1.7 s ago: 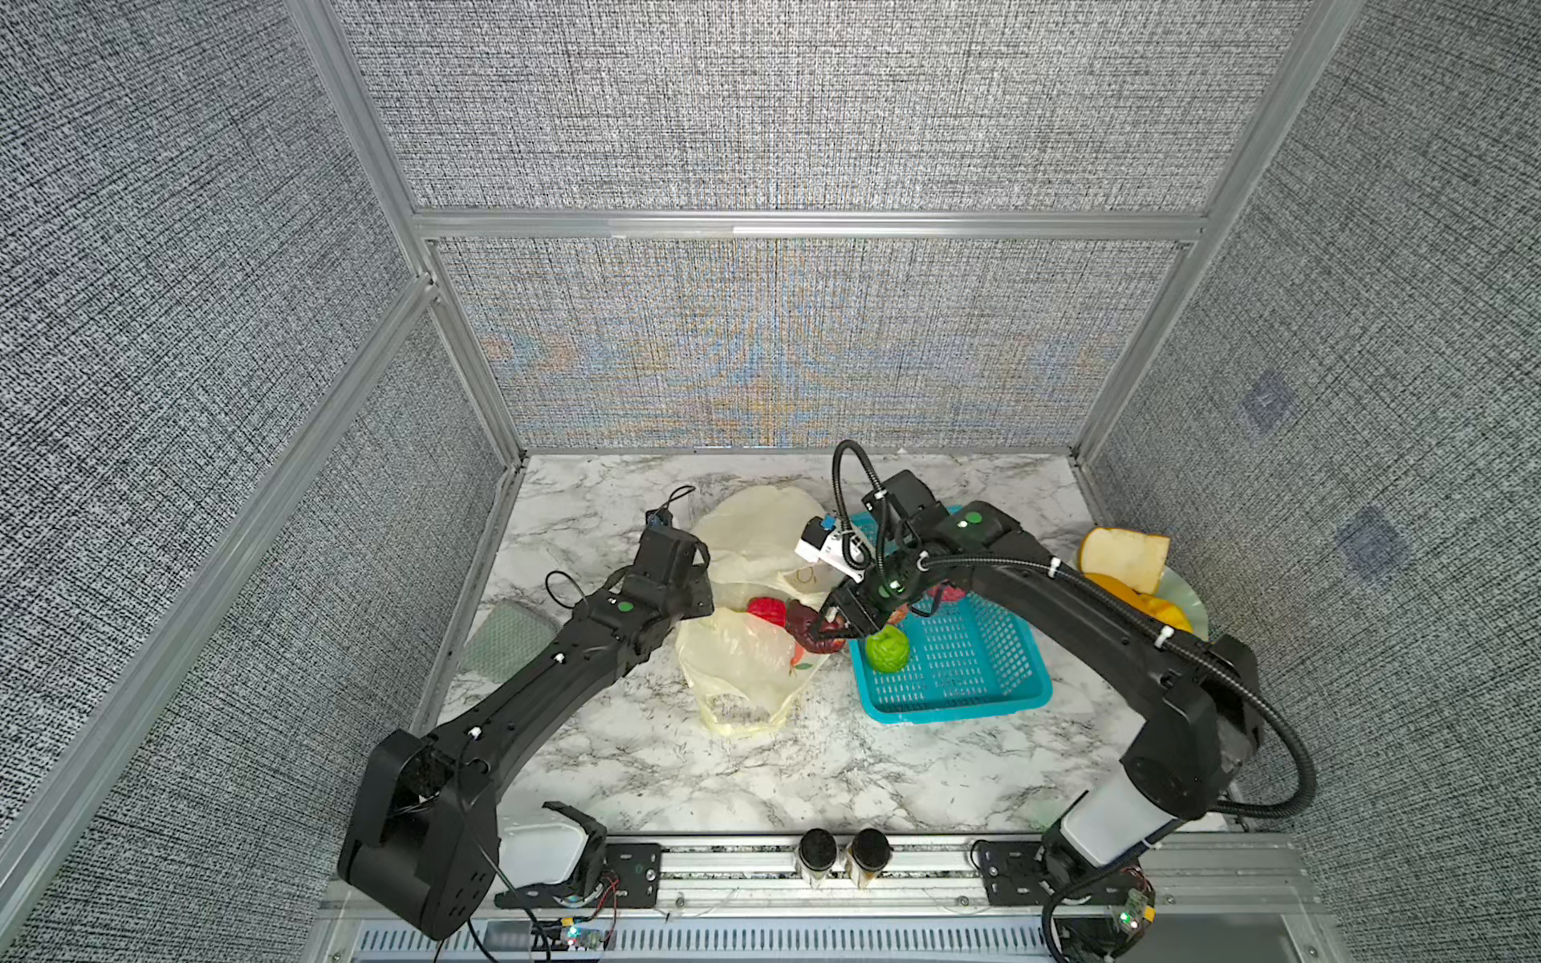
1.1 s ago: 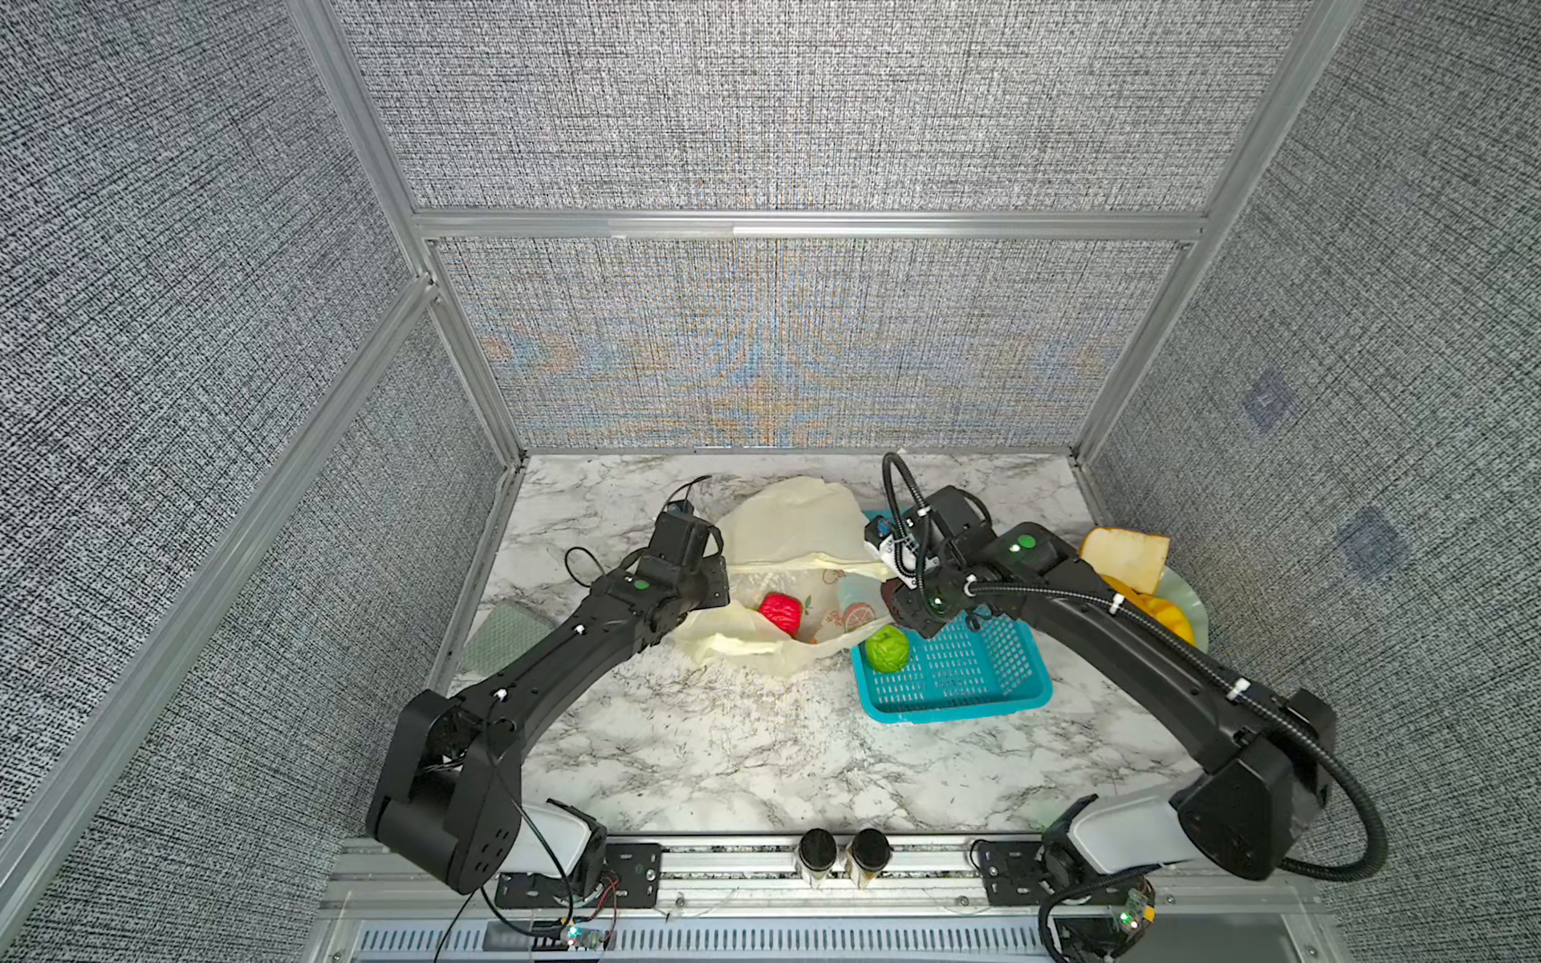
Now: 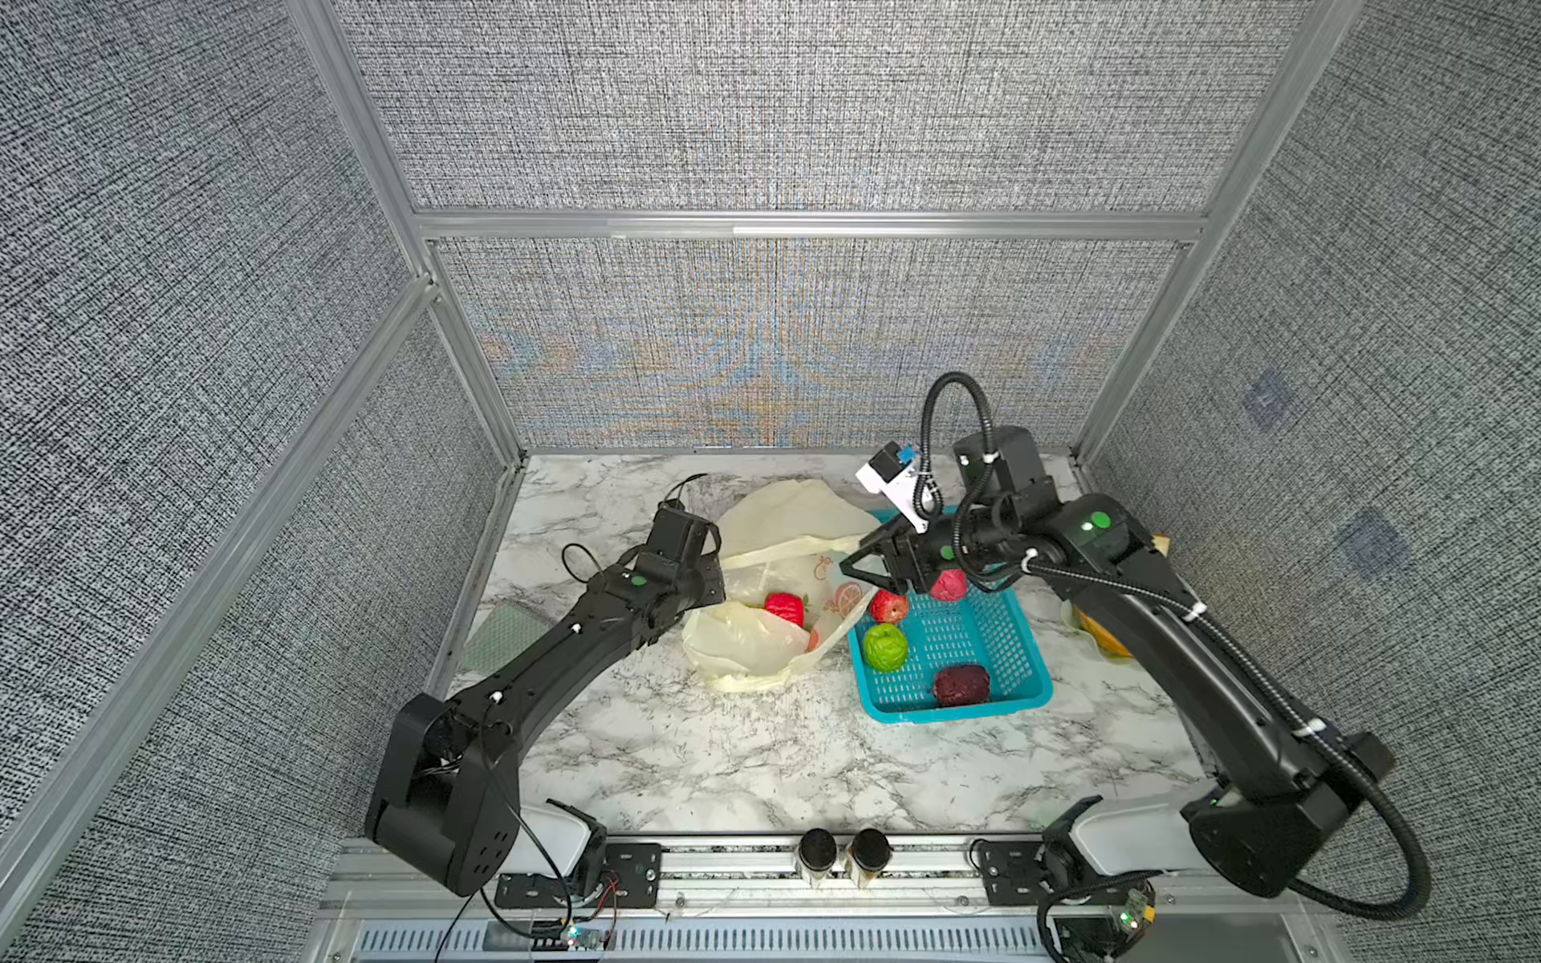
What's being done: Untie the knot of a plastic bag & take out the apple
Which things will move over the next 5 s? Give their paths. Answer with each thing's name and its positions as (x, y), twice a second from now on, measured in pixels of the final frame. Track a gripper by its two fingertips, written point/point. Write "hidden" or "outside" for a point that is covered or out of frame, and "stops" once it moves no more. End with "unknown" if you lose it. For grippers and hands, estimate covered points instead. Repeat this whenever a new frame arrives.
pale yellow plastic bag: (780, 587) (770, 593) (766, 593) (766, 597) (766, 605) (764, 609) (754, 600) (751, 587) (751, 574) (741, 566) (736, 580)
bright red apple: (785, 614) (783, 612) (781, 612) (784, 623) (790, 630) (792, 628) hidden hidden (751, 609) (742, 593) (740, 593)
robot's left gripper: (703, 578)/(704, 578) (700, 582)/(701, 582) (700, 584)/(700, 584) (698, 585)/(698, 585) (692, 586)/(693, 586) (683, 589)/(684, 589) (667, 570)/(668, 569) (705, 495)/(705, 495) (689, 464)/(719, 466) (654, 533)/(689, 531) (682, 613)/(707, 606)
robot's right gripper: (841, 568)/(858, 549) (792, 630)/(809, 616) (760, 602)/(786, 591) (754, 613)/(781, 601) (768, 617)/(783, 610) (762, 569)/(779, 561) (786, 657)/(801, 646) (706, 635)/(721, 624) (760, 580)/(780, 572) (762, 562)/(783, 553) (765, 597)/(784, 585)

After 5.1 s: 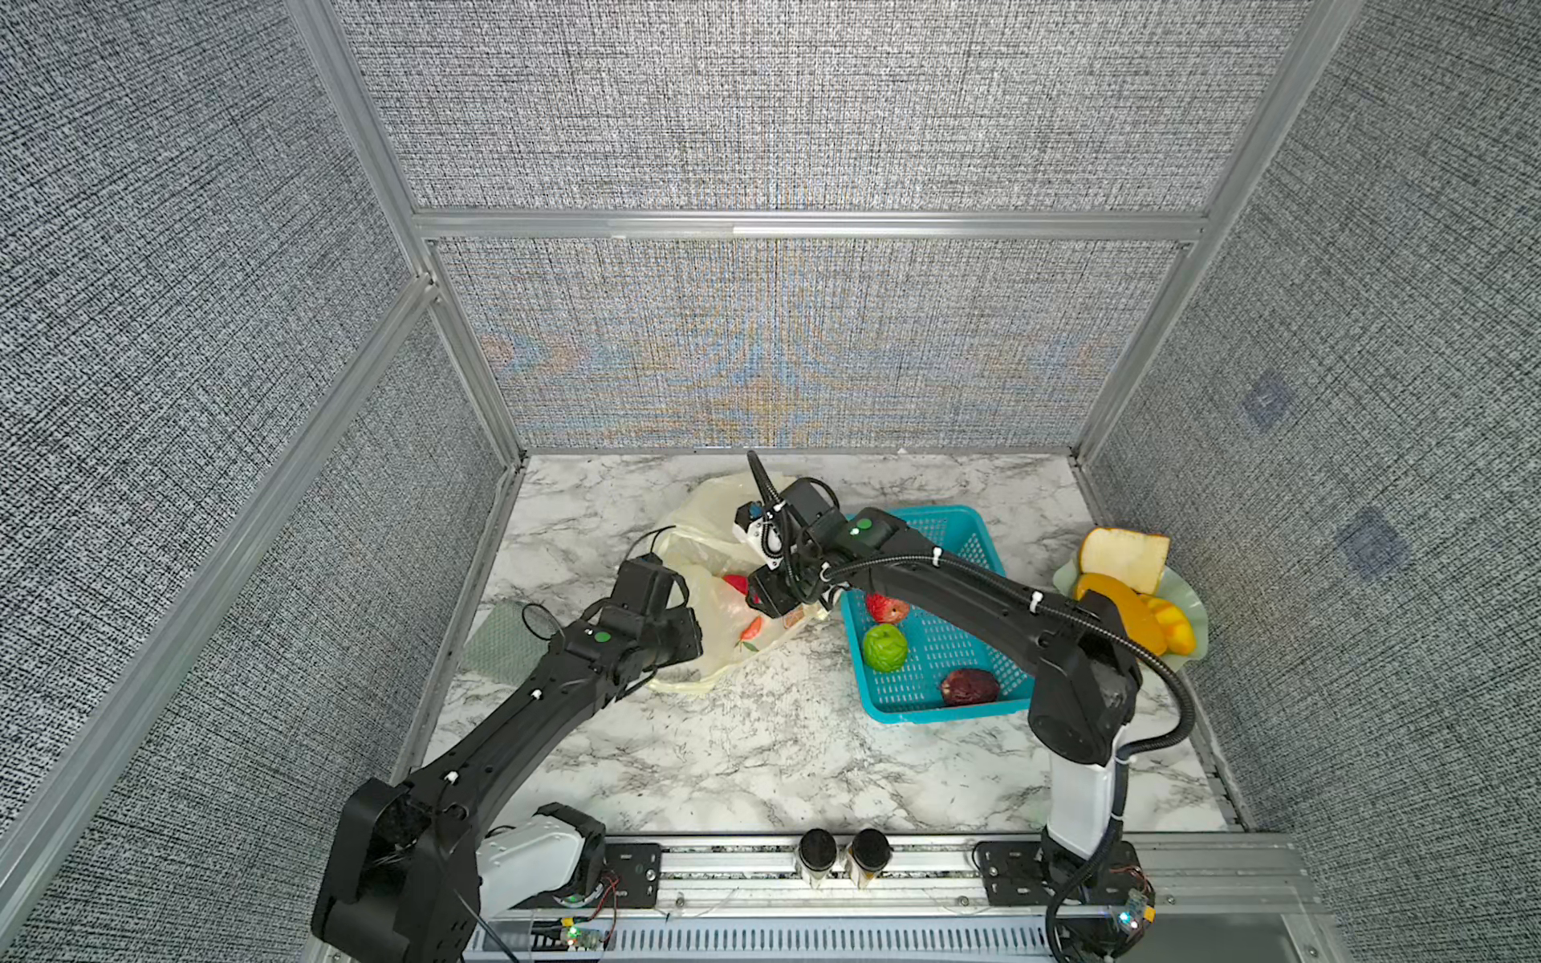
pale yellow plastic bag: (734, 585) (734, 590) (727, 585) (729, 589) (715, 586) (723, 598) (737, 587) (760, 597) stops
bright red apple: (739, 592) (739, 587) (737, 587) hidden (734, 559) (732, 534) (742, 507) (772, 520) (775, 549) (755, 549) (769, 567)
robot's left gripper: (682, 637)/(700, 632) (682, 651)/(693, 648) (684, 626)/(696, 623) (685, 618)/(697, 615) (684, 613)/(696, 611) (683, 615)/(695, 613) (664, 630)/(676, 627) (644, 625)/(653, 623) (670, 563)/(687, 559) (716, 600)/(730, 596) (708, 610)/(721, 606)
robot's right gripper: (750, 601)/(769, 588) (730, 588)/(750, 576) (732, 590)/(760, 574) (720, 610)/(751, 591) (731, 575)/(751, 563) (734, 546)/(752, 544) (734, 514)/(748, 516) (772, 507)/(792, 503) (769, 560)/(787, 554) (746, 559)/(765, 554) (759, 578)/(783, 570)

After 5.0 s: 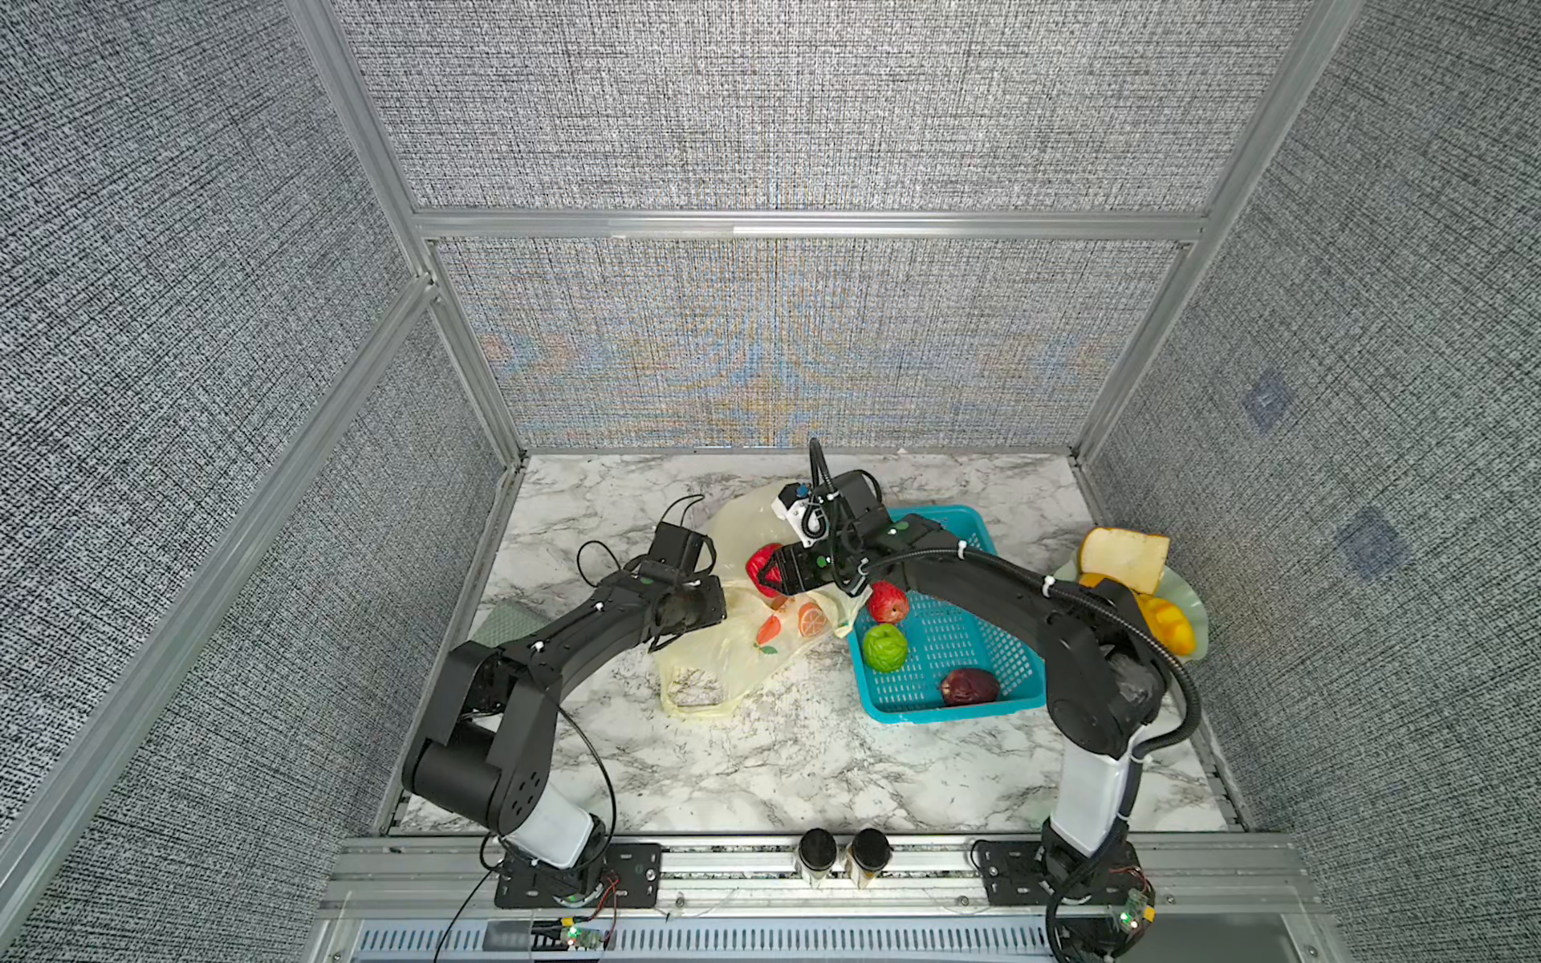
bright red apple: (770, 568) (784, 532) (929, 525) (957, 633) (939, 636) (929, 633) (930, 633) (932, 633) (961, 617) stops
green apple: (886, 648) (886, 648) (886, 648) (886, 648) (886, 648) (886, 648) (886, 648) (886, 648) (920, 600) stops
red apple with yellow spot: (886, 602) (886, 602) (886, 602) (886, 602) (886, 602) (886, 602) (886, 602) (886, 602) (926, 559) stops
teal plastic basket: (941, 616) (941, 616) (941, 616) (941, 616) (941, 616) (941, 616) (941, 616) (941, 616) (950, 583) stops
robot's left gripper: (708, 611)/(720, 607) (696, 609)/(709, 606) (655, 534)/(684, 529) (616, 551)/(645, 546) (582, 575)/(622, 565) (549, 617)/(594, 606) (551, 577)/(594, 567) (556, 585)/(598, 578) (556, 591)/(617, 584) stops
robot's right gripper: (759, 579)/(784, 571) (771, 548)/(793, 536) (916, 524)/(952, 521) (934, 631)/(980, 628) (940, 582)/(990, 583) (967, 566)/(1030, 577) (999, 565)/(1063, 580) (1005, 586)/(1066, 599) (1000, 590)/(1056, 600) (994, 573)/(1052, 581) (995, 573)/(1053, 581)

